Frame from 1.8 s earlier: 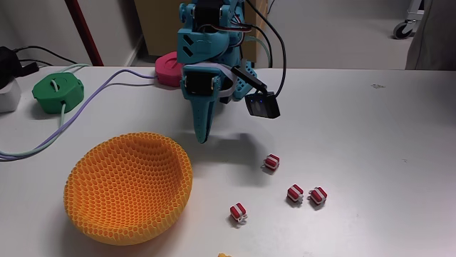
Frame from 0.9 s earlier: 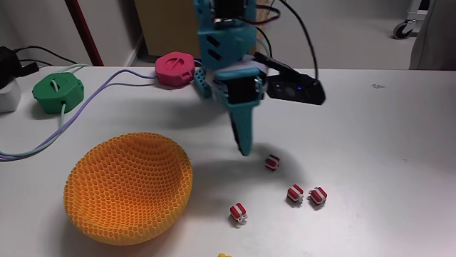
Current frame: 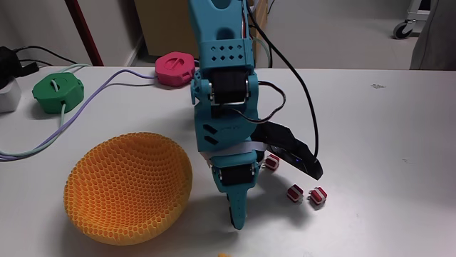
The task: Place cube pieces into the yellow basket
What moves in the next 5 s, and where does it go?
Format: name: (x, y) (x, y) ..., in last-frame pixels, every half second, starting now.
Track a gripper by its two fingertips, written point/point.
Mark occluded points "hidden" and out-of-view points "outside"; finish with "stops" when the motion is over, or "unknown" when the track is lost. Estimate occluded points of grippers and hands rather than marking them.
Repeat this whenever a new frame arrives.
red and white gift cube: (239, 212) (241, 208) (202, 203) (164, 198) (133, 193) (133, 193) (133, 193) (133, 193) (134, 193) stops
yellow toy brick: (224, 256) (224, 256) (224, 256) (224, 256) (224, 256) hidden hidden hidden (140, 170) (131, 204) (130, 206)
teal robot gripper: (239, 229)/(235, 202) (243, 223)/(239, 206) (239, 228)/(236, 208) (236, 233)/(232, 209) (232, 239)/(229, 214) (226, 247)/(225, 233) (221, 255)/(221, 252) (178, 215)/(183, 206) (137, 172)/(149, 154) (166, 169)/(180, 147) (277, 163)/(267, 144)

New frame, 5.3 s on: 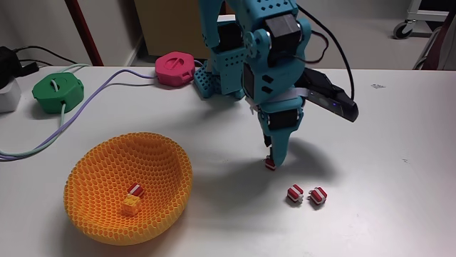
red and white gift cube: (271, 162) (272, 163) (266, 161) (218, 172) (170, 183) (122, 194) stops
red and white gift cube: (295, 193) (295, 193) (295, 193) (295, 193) (295, 193) (295, 193) (292, 193) (288, 193) (253, 192) (195, 188) (149, 186)
teal robot gripper: (277, 166)/(269, 147) (279, 176)/(270, 156) (274, 171)/(266, 158) (283, 175)/(275, 159) (293, 178)/(284, 160) (303, 182)/(293, 161) (300, 192)/(290, 173) (296, 201)/(288, 184) (277, 201)/(270, 183) (246, 193)/(242, 173) (238, 190)/(234, 166)

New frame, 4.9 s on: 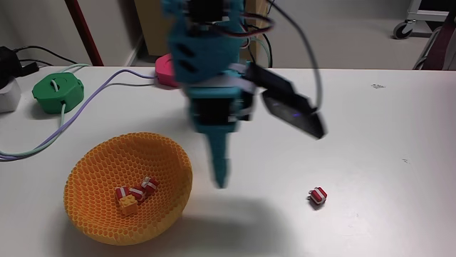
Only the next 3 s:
red and white gift cube: (318, 196) (318, 196) (318, 196) (316, 195) (315, 195) hidden (169, 161)
teal robot gripper: (222, 188)/(219, 164) (303, 198)/(290, 173) (331, 205)/(315, 181) (325, 206)/(313, 187) (313, 203)/(305, 189) (270, 188)/(267, 173) (158, 171)/(169, 156)

